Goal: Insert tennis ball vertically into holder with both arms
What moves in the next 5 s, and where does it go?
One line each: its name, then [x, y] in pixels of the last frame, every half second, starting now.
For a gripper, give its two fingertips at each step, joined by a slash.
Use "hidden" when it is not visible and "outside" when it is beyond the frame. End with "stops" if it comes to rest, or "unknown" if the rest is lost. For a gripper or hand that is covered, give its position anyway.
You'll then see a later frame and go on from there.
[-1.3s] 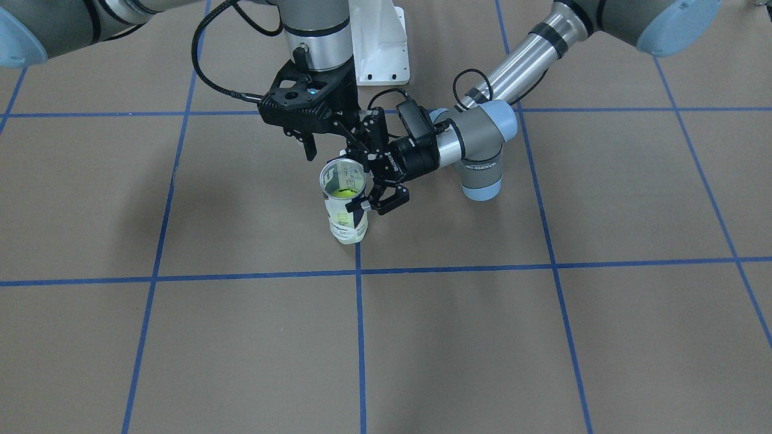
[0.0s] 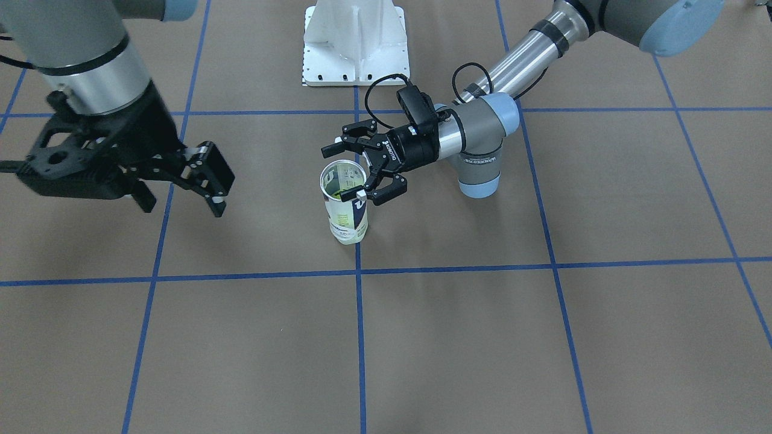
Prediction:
robot's left gripper: [338, 196]/[322, 156] [338, 195]/[319, 154] [377, 234]/[348, 192] [477, 300]/[436, 251] [641, 330]/[585, 277] outside/[731, 284] outside outside outside outside outside
robot's right gripper: [216, 221]/[153, 216] [57, 249]/outside outside outside outside outside outside outside outside outside outside

